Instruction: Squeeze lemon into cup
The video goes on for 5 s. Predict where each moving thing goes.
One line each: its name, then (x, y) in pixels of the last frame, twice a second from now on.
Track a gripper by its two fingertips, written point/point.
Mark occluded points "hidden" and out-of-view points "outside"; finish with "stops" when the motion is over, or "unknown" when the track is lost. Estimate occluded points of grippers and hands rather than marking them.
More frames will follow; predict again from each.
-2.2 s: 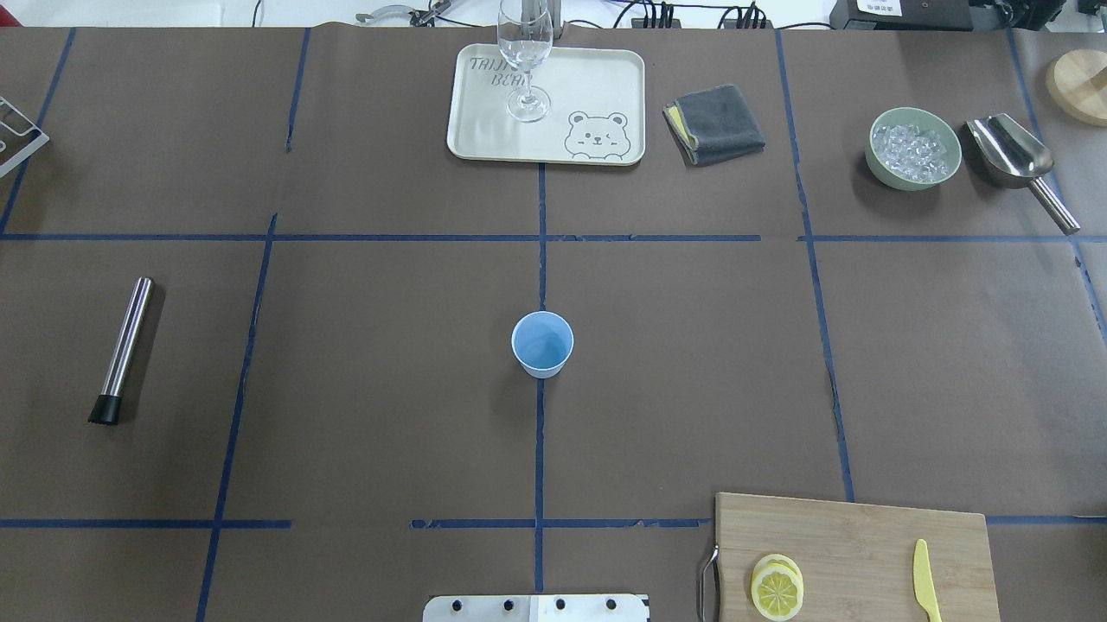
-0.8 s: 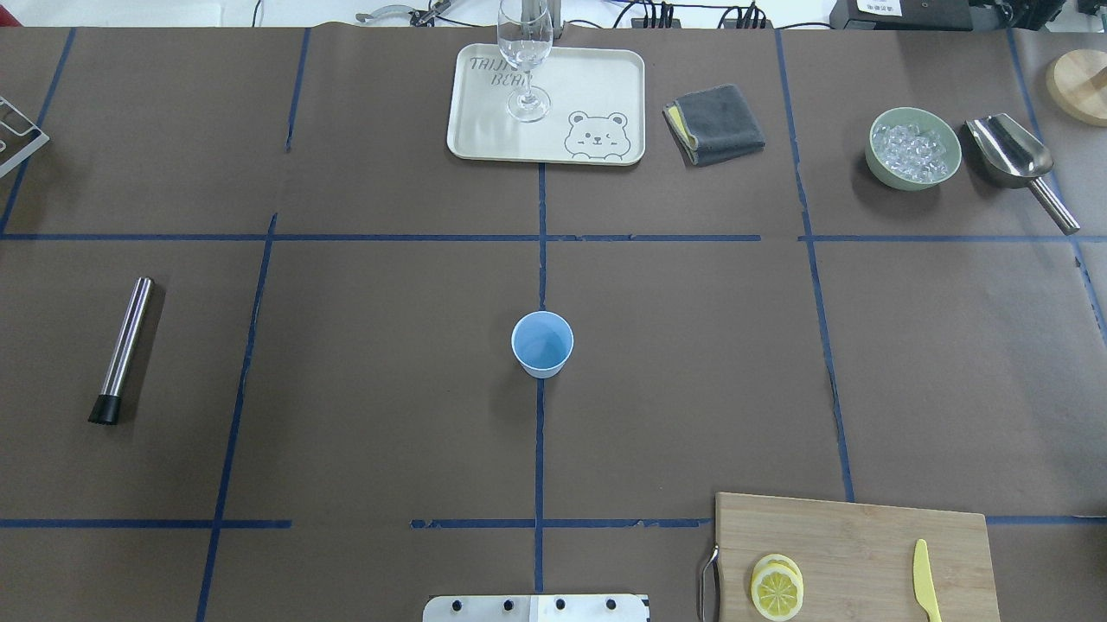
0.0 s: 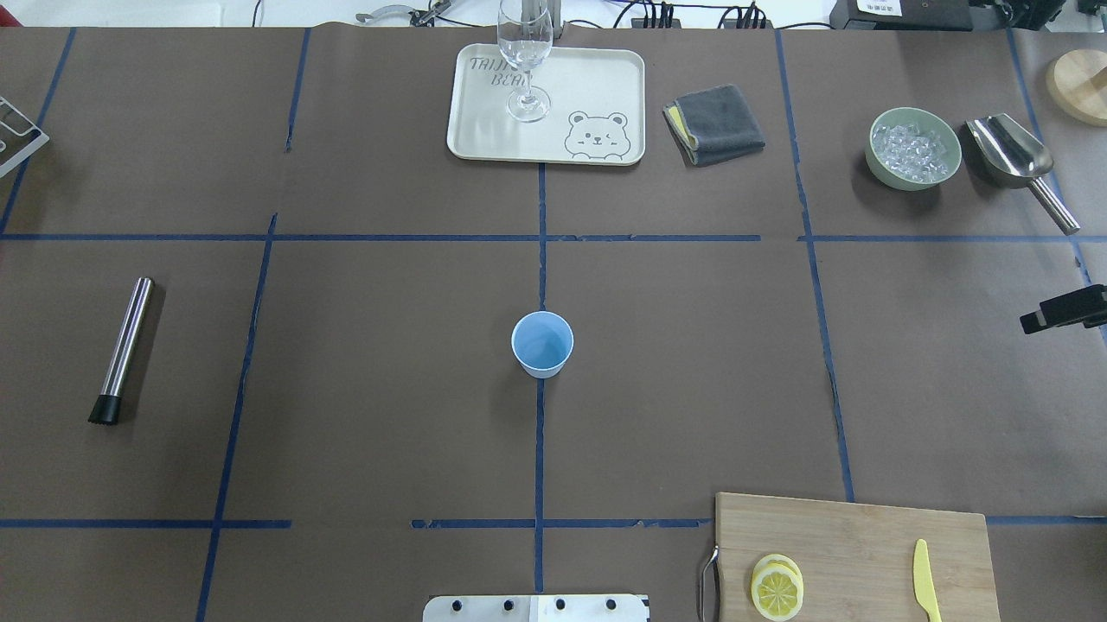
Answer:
lemon slice: (777, 593) (777, 593) (777, 593) (777, 593) (777, 593) (777, 593) (777, 593) (778, 580) (780, 566) (751, 530) (685, 472)
robot's right gripper: (1026, 328)/(1082, 322) (906, 388)/(970, 393) (822, 484)/(891, 494) (770, 545)/(844, 554) (738, 587)/(814, 598) (741, 589)/(815, 600) (746, 587)/(814, 597) (758, 578)/(798, 585) (760, 562)/(794, 568) (739, 531)/(775, 539) (660, 463)/(697, 475)

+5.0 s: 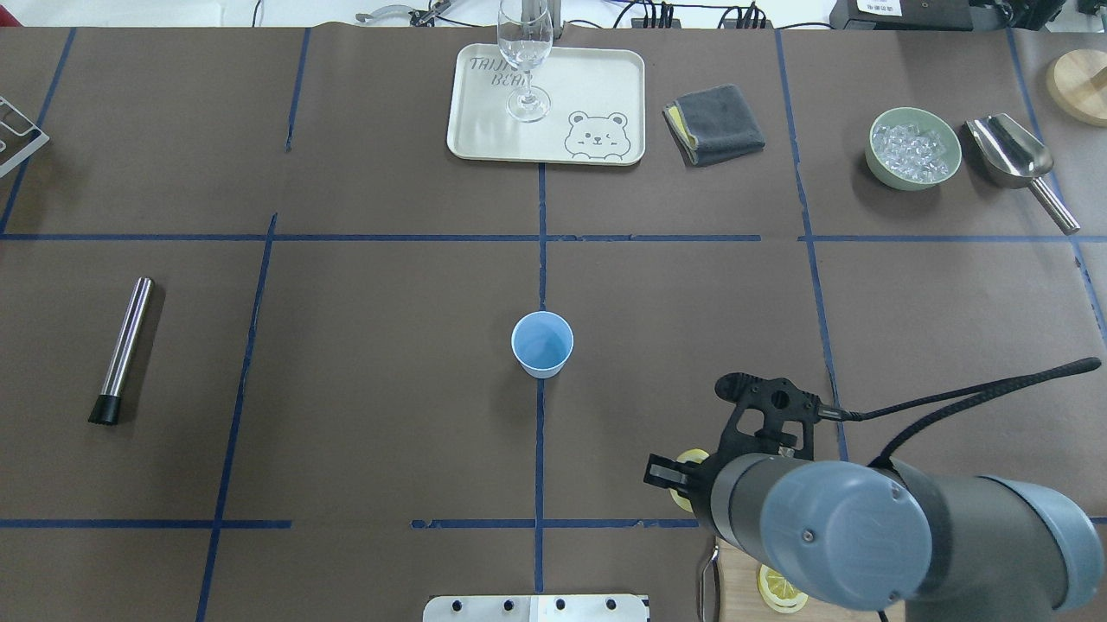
lemon slice: (694, 480) (606, 394) hidden hidden hidden hidden (543, 351) stops
robot's left gripper: outside outside outside outside outside outside outside outside/(55, 267) (81, 289)/(142, 295) (99, 304)/(154, 310) (110, 307)/(155, 312)
robot's right gripper: (669, 471)/(706, 482) (587, 388)/(622, 401) (541, 338)/(574, 351) (533, 333)/(565, 346) (531, 332)/(565, 346) (525, 330)/(570, 348) (530, 328)/(580, 350) (641, 319)/(705, 339) (761, 310)/(835, 327) (779, 311)/(854, 326) (778, 311)/(853, 326)

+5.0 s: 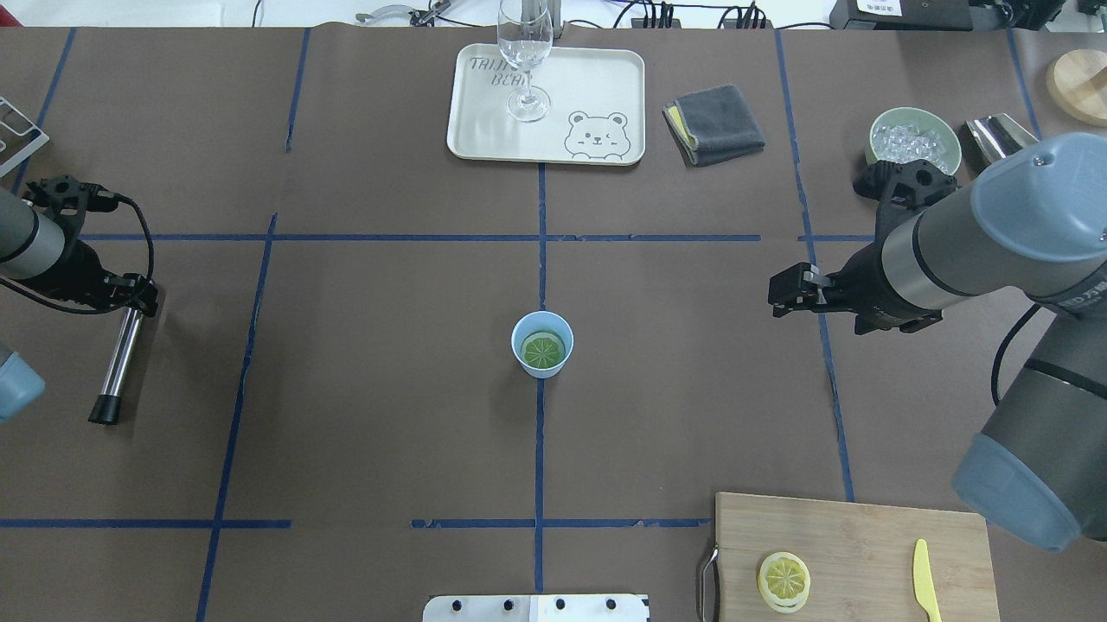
steel muddler with black tip: (123, 351) (124, 350) (137, 345) (217, 312) (355, 310) (484, 238) (542, 229) (545, 263) (545, 292) stops
robot's left gripper: (108, 306)/(155, 312) (122, 309)/(159, 314) (146, 302)/(164, 304) (211, 256)/(229, 260) (369, 261)/(388, 268) (492, 183)/(514, 192) (535, 179)/(559, 187) (536, 222)/(558, 229) (538, 256)/(559, 263) (540, 267)/(561, 274) (542, 266)/(563, 273)
robot's right gripper: (778, 311)/(853, 326) (778, 311)/(853, 327) (778, 312)/(853, 327) (776, 312)/(851, 328) (778, 313)/(853, 329) (781, 313)/(857, 329) (787, 309)/(862, 325) (804, 308)/(880, 324) stops

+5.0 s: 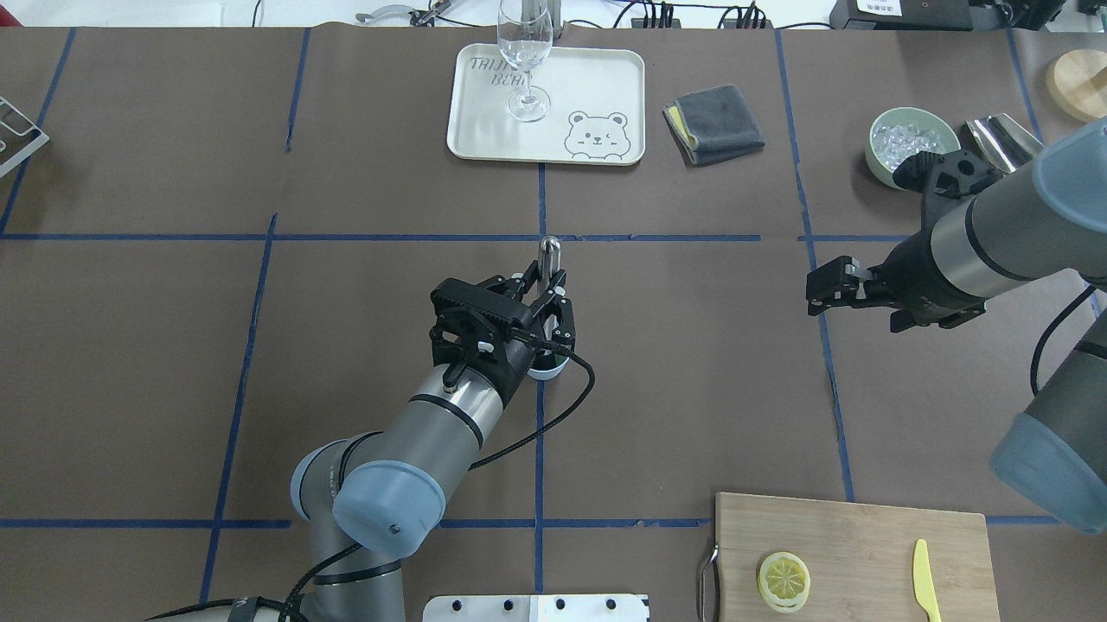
steel muddler with black tip: (548, 301) (561, 271) (535, 197) (426, 225) (316, 253) (211, 286) (164, 334) (154, 360) stops
robot's left gripper: (542, 266)/(563, 274) (554, 231)/(578, 238) (530, 140)/(554, 148) (420, 157)/(442, 164) (314, 196)/(334, 202) (211, 240)/(232, 244) (162, 301)/(183, 303) (160, 320)/(181, 323) (158, 321)/(179, 324) (156, 321)/(176, 323) (147, 319)/(182, 323)
robot's right gripper: (813, 309)/(889, 324) (826, 295)/(901, 311) (858, 282)/(935, 296) (866, 285)/(942, 298) stops

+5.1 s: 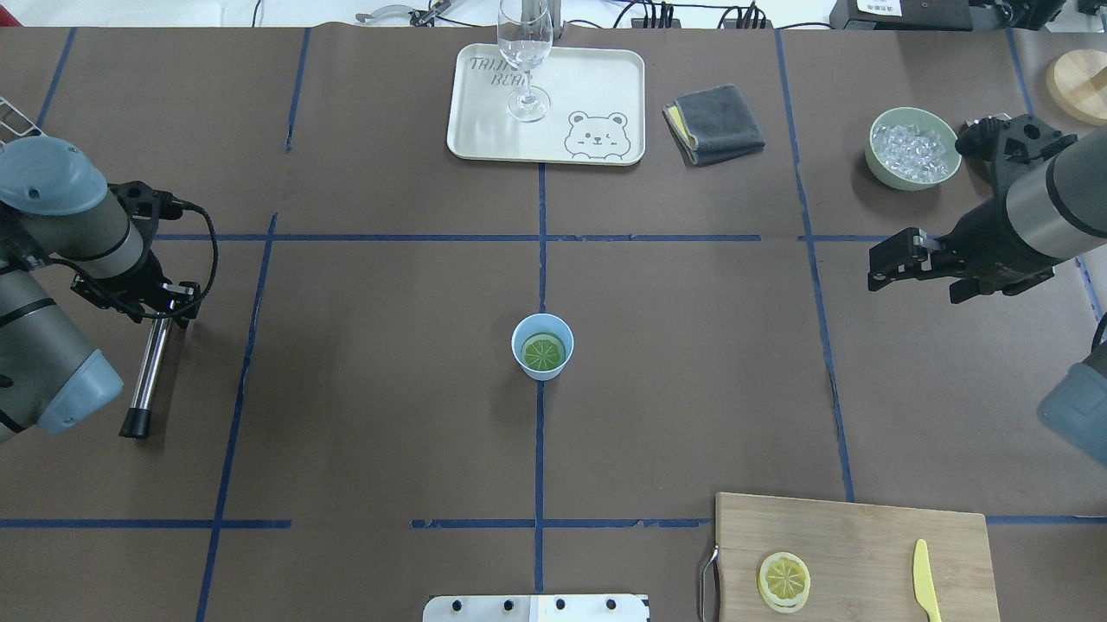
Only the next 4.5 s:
robot's left gripper: (145, 317)/(184, 322) (100, 255)/(163, 263) outside outside outside outside outside outside outside outside
robot's right gripper: (872, 285)/(948, 295) (897, 270)/(973, 279) (1016, 218)/(1091, 222) outside outside outside stops

